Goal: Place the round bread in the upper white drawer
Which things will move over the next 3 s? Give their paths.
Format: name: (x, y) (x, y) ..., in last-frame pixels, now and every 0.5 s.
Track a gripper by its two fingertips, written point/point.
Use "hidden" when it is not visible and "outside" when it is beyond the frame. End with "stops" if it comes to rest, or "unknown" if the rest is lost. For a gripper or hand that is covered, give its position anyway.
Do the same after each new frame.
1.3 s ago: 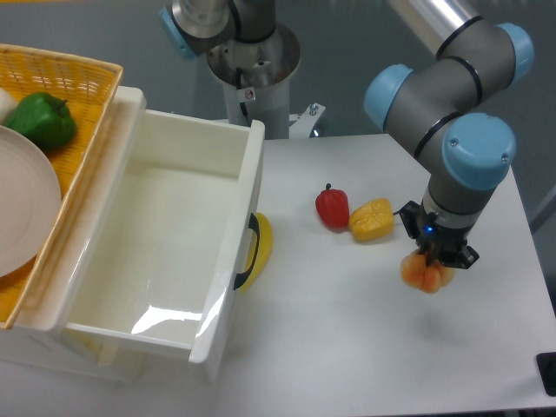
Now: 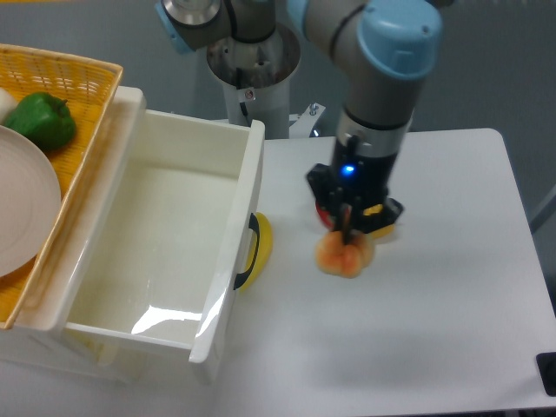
round bread: (345, 252) (275, 244) (205, 236) (141, 225) (150, 239) (187, 259) (181, 262)
gripper: (338, 237)/(338, 237) (252, 230)/(252, 230) (183, 231)/(174, 226) (175, 235)/(123, 202) (177, 233)/(124, 201) (242, 225)/(184, 201) (370, 202)/(310, 186)

